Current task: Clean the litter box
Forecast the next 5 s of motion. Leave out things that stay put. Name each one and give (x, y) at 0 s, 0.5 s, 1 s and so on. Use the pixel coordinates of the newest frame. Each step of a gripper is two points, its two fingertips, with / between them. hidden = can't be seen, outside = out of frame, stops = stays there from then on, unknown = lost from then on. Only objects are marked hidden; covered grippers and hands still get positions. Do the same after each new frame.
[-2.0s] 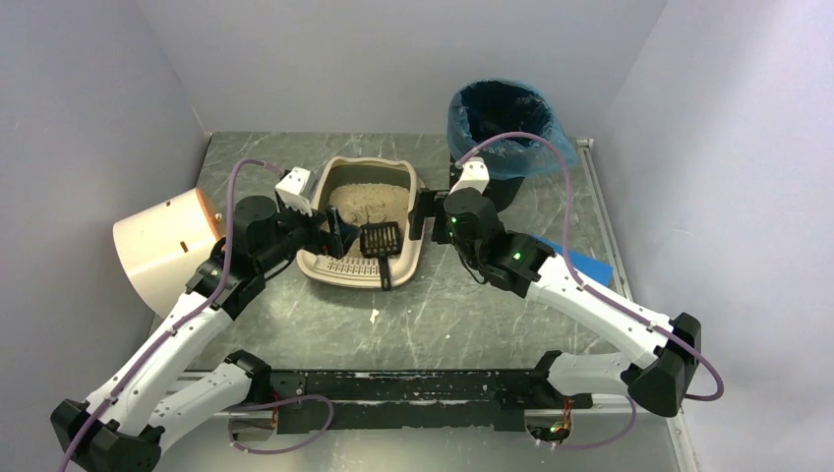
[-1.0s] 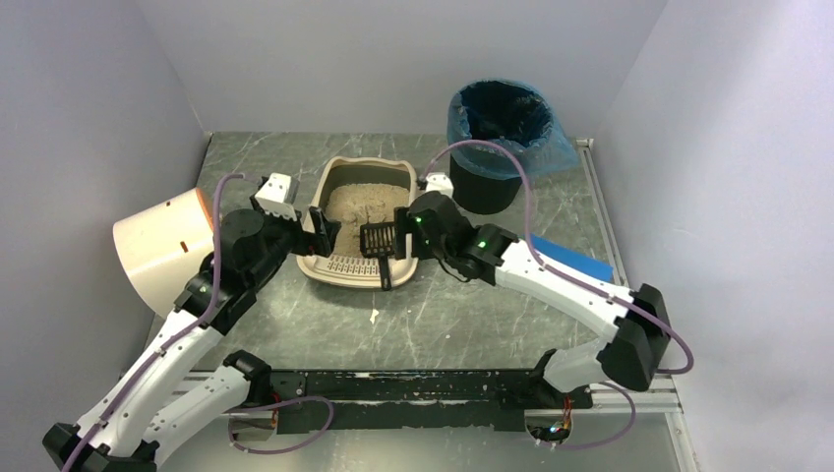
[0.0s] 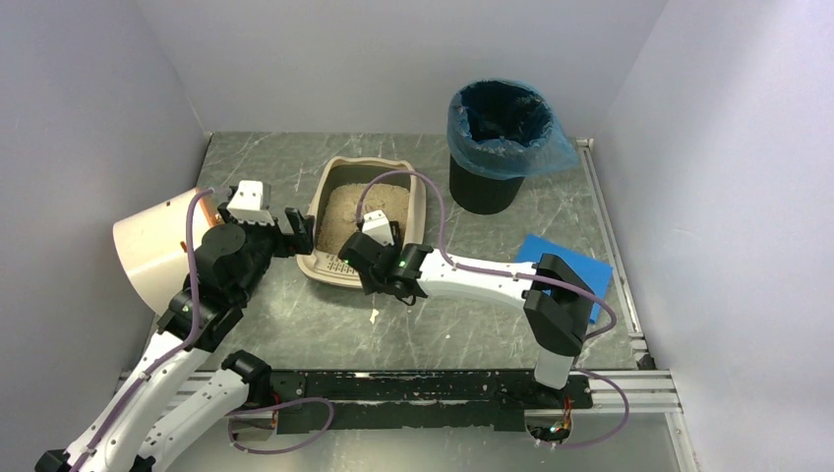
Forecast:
black slotted litter scoop: (380, 250) (378, 237) (368, 216) (366, 217) (372, 226) (372, 230) (377, 230) (379, 233) (381, 235) (381, 236) (373, 236)
robot's left gripper: (271, 211)/(312, 215) (273, 212)/(313, 216) (287, 216)/(320, 219) (321, 216)/(344, 218) (330, 225)/(353, 227) (297, 208)/(335, 213) (291, 212)/(329, 217) (272, 210)/(312, 211) stops
robot's right gripper: (371, 278)/(389, 272) (382, 269)/(390, 265) (385, 236)/(393, 232) (385, 234)/(393, 229) (388, 233)/(396, 228) (388, 235)/(396, 230) (381, 229)/(389, 225) (381, 230)/(389, 227) (385, 234)/(393, 231) (383, 236)/(391, 232) (377, 240)/(385, 236)

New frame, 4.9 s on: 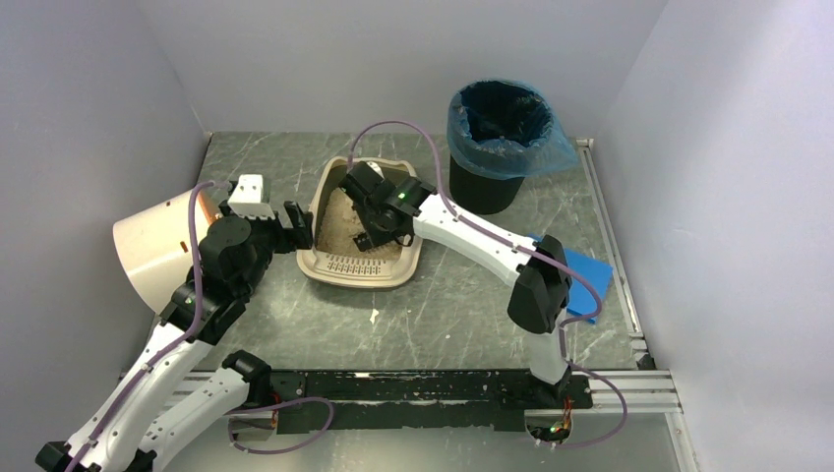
black slotted litter scoop: (374, 236) (366, 236) (362, 225) (363, 221) (359, 212) stops
beige litter clumps: (357, 215) (357, 211) (354, 203) (353, 198) (351, 194) stops
robot's right gripper: (377, 239)/(385, 236) (381, 250)/(388, 247) (369, 234)/(377, 231) (369, 239)/(376, 236) (364, 216)/(371, 214) (372, 232)/(378, 230) (371, 212)/(378, 210) (378, 227)/(384, 225) (390, 225)/(391, 225) (378, 224)/(390, 219) (374, 235)/(383, 228)

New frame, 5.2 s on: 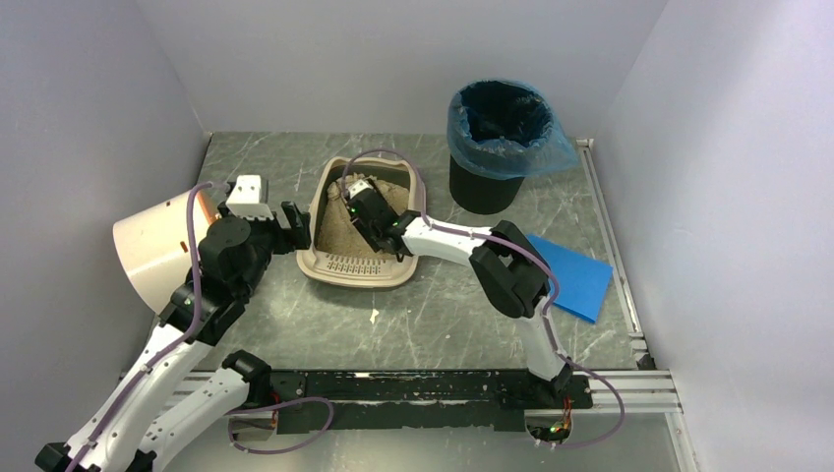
beige litter clumps: (357, 192) (357, 192) (357, 192) (357, 192) (358, 199) (360, 207) (358, 203) (362, 202) (370, 205) (365, 204) (357, 204)
robot's right gripper: (376, 237)/(386, 229) (373, 231)/(383, 224) (378, 234)/(384, 229) (376, 221)/(382, 217) (388, 234)/(394, 230) (385, 241)/(392, 236) (389, 241)/(396, 236) (388, 236)/(394, 231) (398, 250)/(405, 244) (391, 251)/(397, 245) (384, 247)/(391, 242)

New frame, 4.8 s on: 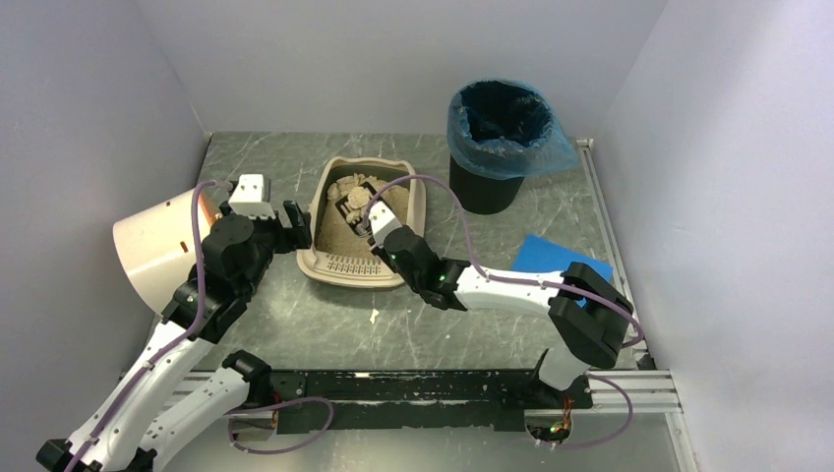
black slotted litter scoop: (364, 216) (363, 221) (362, 222) (362, 215) (361, 209) (361, 204) (362, 204) (365, 204) (373, 202) (372, 207) (369, 215)
beige litter clumps: (357, 202) (357, 208) (357, 208) (356, 199) (355, 191) (354, 185) (353, 184) (355, 186) (368, 184) (368, 190) (365, 197)
robot's left gripper: (270, 212)/(308, 212) (270, 212)/(308, 212) (269, 212)/(308, 212) (275, 213)/(309, 213) (323, 221)/(337, 224) (354, 234)/(362, 235) (364, 231)/(370, 232) (365, 232)/(371, 232) (349, 233)/(364, 235) (312, 215)/(337, 218) (290, 217)/(330, 219)
robot's right gripper: (385, 242)/(391, 236) (384, 249)/(391, 244) (384, 250)/(391, 245) (375, 232)/(382, 229) (372, 227)/(379, 224) (372, 223)/(379, 220) (371, 224)/(378, 221) (373, 227)/(380, 224) (384, 225)/(391, 222) (393, 225)/(400, 221) (395, 243)/(402, 238)

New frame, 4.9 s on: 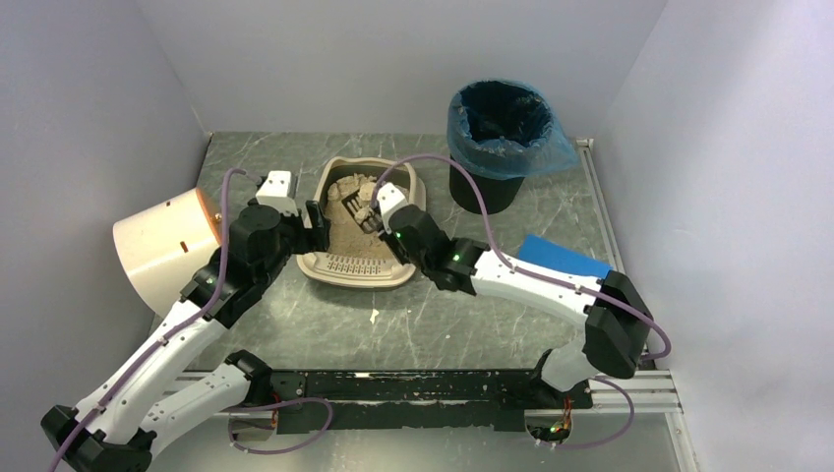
black slotted litter scoop: (369, 215) (372, 215) (381, 211) (381, 207) (380, 209) (377, 206) (374, 194) (392, 166) (430, 129) (479, 106) (501, 107)
beige litter clumps: (365, 197) (370, 201) (375, 194) (378, 192) (375, 197) (371, 194) (368, 179) (388, 154) (427, 118) (476, 95) (503, 98)
robot's right gripper: (393, 238)/(400, 232) (397, 244)/(404, 239) (403, 237)/(409, 231) (400, 236)/(407, 231) (400, 236)/(407, 231) (396, 238)/(403, 232) (394, 218)/(402, 213) (406, 199)/(414, 194) (436, 162)/(445, 159) (482, 136)/(491, 136) (499, 131)/(505, 134)

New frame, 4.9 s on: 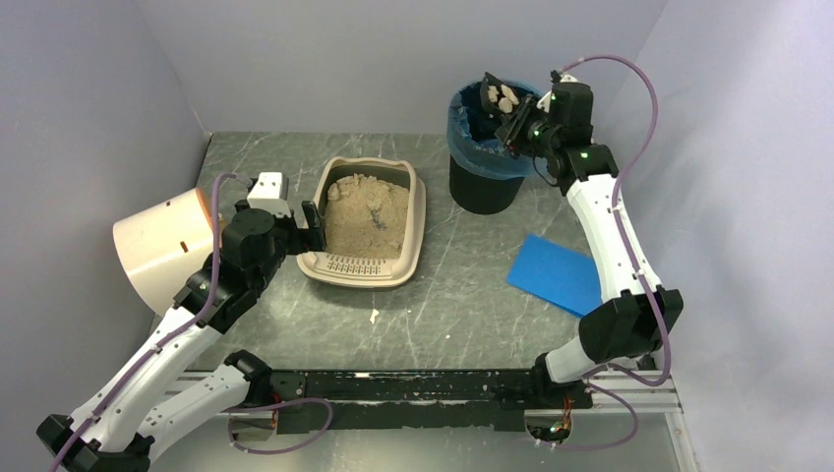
black slotted litter scoop: (500, 106) (504, 113) (506, 113) (509, 110) (512, 111) (526, 85) (498, 102) (432, 141) (384, 186) (375, 207) (374, 213)
robot's left gripper: (283, 217)/(324, 217) (283, 217)/(324, 218) (283, 216)/(324, 218) (282, 216)/(323, 217) (283, 216)/(324, 218) (282, 216)/(324, 218) (297, 221)/(335, 223) (300, 199)/(336, 196) (318, 179)/(347, 175) (329, 204)/(355, 200) (331, 211)/(354, 208)
robot's right gripper: (498, 131)/(505, 134) (500, 137)/(503, 143) (504, 135)/(504, 141) (509, 133)/(507, 140) (512, 134)/(508, 141) (521, 112)/(522, 118) (498, 135)/(505, 138) (448, 157)/(456, 156) (399, 219)/(406, 214) (397, 227)/(404, 222) (398, 236)/(405, 231)

